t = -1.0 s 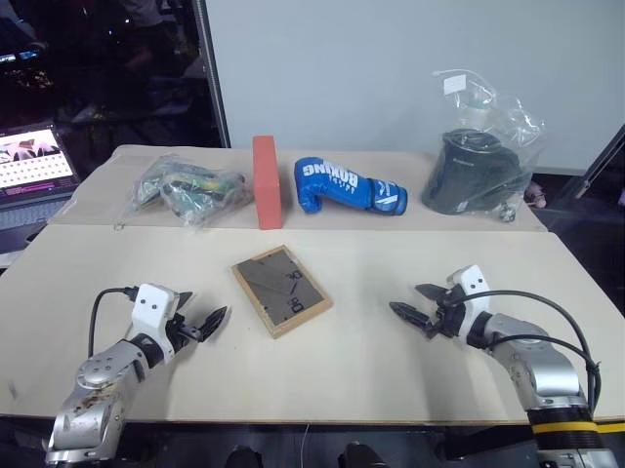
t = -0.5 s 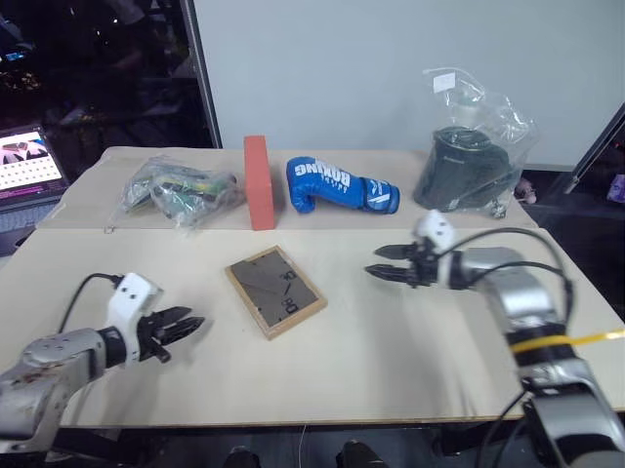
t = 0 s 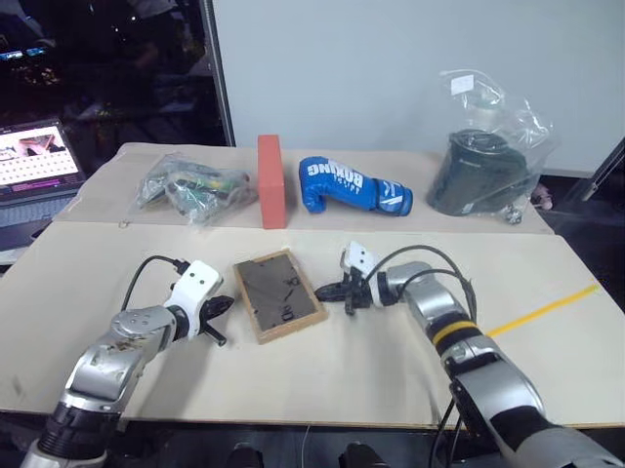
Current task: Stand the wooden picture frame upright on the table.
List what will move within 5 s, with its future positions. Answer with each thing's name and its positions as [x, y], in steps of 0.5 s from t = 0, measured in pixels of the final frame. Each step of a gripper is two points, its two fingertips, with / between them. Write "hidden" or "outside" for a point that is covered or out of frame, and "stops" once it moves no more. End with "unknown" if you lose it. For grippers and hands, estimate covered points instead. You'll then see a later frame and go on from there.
wooden picture frame: [280, 294] [279, 312] [279, 314] [279, 316] [280, 316] [281, 316] [283, 312] [280, 310] [288, 293] [302, 282] [302, 280]
left gripper: [232, 298]/[234, 301] [243, 310]/[245, 312] [263, 316]/[268, 315] [283, 322]/[290, 318] [271, 328]/[282, 318] [257, 326]/[264, 321] [263, 325]/[270, 318] [264, 326]/[271, 320] [272, 312]/[279, 306] [287, 300]/[293, 293] [288, 296]/[295, 290]
right gripper: [315, 292]/[314, 295] [311, 332]/[310, 337] [316, 330]/[315, 334] [321, 328]/[320, 331] [318, 329]/[317, 332] [320, 326]/[319, 329] [332, 310]/[331, 313] [351, 287]/[349, 289] [336, 249]/[330, 260] [306, 255]/[296, 293] [312, 250]/[304, 298]

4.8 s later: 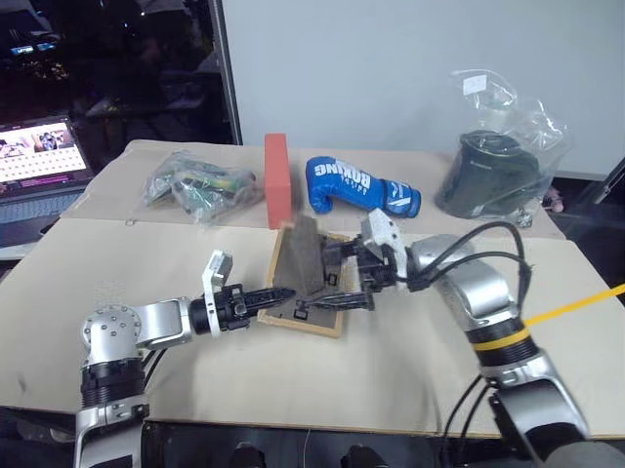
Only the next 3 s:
wooden picture frame: [304, 281] [299, 278] [295, 276] [293, 267] [322, 232] [324, 237] [313, 259]
left gripper: [290, 297]/[297, 292] [286, 295]/[292, 289] [281, 293]/[287, 286] [263, 287]/[271, 285] [222, 282]/[238, 306] [200, 263]/[223, 295] [194, 246]/[223, 274]
right gripper: [311, 253]/[302, 304] [315, 247]/[308, 288] [320, 242]/[315, 273] [322, 245]/[318, 264] [338, 248]/[335, 256] [337, 268]/[334, 271] [328, 289]/[324, 291]

